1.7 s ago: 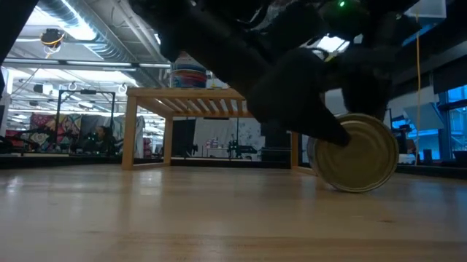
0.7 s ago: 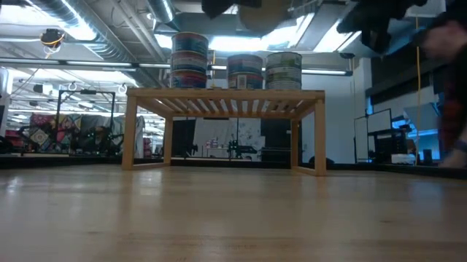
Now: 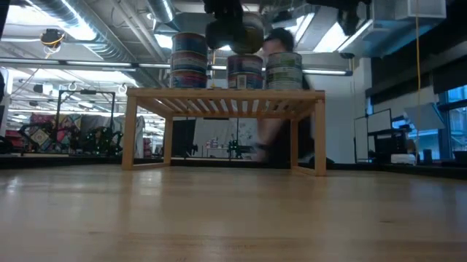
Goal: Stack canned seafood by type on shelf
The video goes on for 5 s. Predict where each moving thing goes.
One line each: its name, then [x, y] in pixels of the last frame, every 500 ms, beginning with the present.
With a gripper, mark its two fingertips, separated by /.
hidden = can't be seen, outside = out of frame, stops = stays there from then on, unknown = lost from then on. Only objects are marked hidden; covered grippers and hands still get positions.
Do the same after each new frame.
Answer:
blue and red seafood can: [244, 33] [246, 36] [247, 38] [244, 38] [244, 39] [245, 40] [246, 40] [244, 44] stops
robot's left gripper: [245, 19]/[246, 34] [248, 25]/[248, 40] [248, 25]/[248, 40] [248, 26]/[248, 41] [244, 31]/[243, 46] [246, 33]/[245, 51] [246, 32]/[245, 51] [248, 28]/[246, 48] [250, 20]/[250, 41] [245, 8]/[241, 32] [214, 28]/[214, 35]
robot's right gripper: [309, 3]/[309, 3] [267, 5]/[267, 5] [255, 22]/[255, 22] [256, 25]/[256, 25] [256, 25]/[256, 25] [256, 25]/[256, 26] [254, 29]/[254, 29] [254, 40]/[254, 40] [256, 34]/[256, 34] [283, 9]/[283, 9] outside

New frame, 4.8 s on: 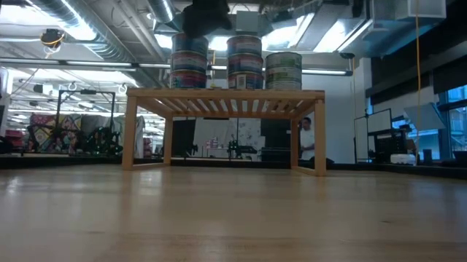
robot's left gripper: [232, 10]/[233, 27] [170, 56]/[170, 56] [152, 83]/[152, 83] [146, 89]/[146, 89] [132, 81]/[132, 81] [126, 66]/[126, 66] [127, 68]/[127, 68] [129, 79]/[129, 79] [130, 92]/[130, 92] [130, 92]/[130, 92] [128, 75]/[128, 75]
robot's right gripper: outside [336, 1]/[336, 1] [337, 12]/[337, 12] [350, 44]/[350, 44] [368, 48]/[368, 48] [365, 74]/[365, 74] [362, 89]/[362, 89] stops

